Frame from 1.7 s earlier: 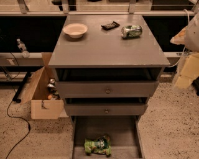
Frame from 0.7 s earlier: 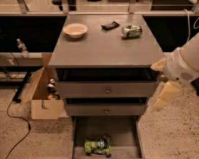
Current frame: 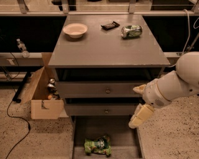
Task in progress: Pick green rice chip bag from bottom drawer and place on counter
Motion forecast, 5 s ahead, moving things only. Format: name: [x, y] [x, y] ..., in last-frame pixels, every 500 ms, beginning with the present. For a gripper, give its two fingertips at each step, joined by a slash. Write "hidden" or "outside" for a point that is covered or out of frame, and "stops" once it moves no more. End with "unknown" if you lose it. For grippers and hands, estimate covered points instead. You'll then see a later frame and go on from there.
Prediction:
robot gripper: [133, 89]/[130, 127] [133, 91]/[130, 128] [128, 98]/[125, 132] [121, 107]/[118, 138] [114, 116]/[111, 143] [114, 119]/[110, 145] [113, 122]/[110, 148] [111, 124]/[107, 149] [110, 125]/[106, 149] [105, 127]/[103, 151] [101, 128]/[100, 153]

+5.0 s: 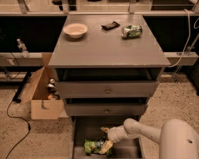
green rice chip bag: [98, 146] [98, 146] [98, 146] [98, 146] [98, 146] [98, 145] [101, 141] [107, 134] [112, 130] [116, 128] [119, 123]
robot gripper: [101, 128]/[100, 153] [100, 129]/[100, 153] [100, 131]/[99, 153] [99, 133]/[98, 152] [98, 136]/[97, 152] [98, 137]/[98, 150] [102, 134]/[102, 144] [108, 127]/[109, 138] [113, 123]/[113, 134] [117, 121]/[117, 132] [121, 116]/[121, 128]

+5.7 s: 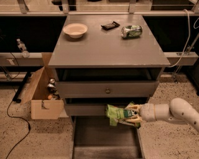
green rice chip bag: [123, 115] [129, 109] [138, 99] [142, 91] [144, 80] [144, 67] [141, 53] [133, 45] [126, 40] [122, 37] [120, 35]
robot gripper: [125, 108]/[125, 120] [132, 101]/[131, 115] [141, 91]/[140, 106] [145, 82]/[144, 97] [147, 72]/[146, 87] [148, 58]/[146, 73] [146, 43]/[143, 59] [140, 35]/[135, 50] [133, 31]/[127, 44] [129, 28]/[123, 40] [127, 26]/[121, 38]

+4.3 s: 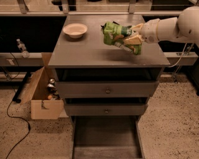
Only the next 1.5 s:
green rice chip bag: [123, 38] [121, 36] [120, 43] [120, 43]
robot gripper: [129, 28]/[123, 41] [128, 27]/[122, 38] [125, 25]/[118, 41] [132, 19]/[119, 44]

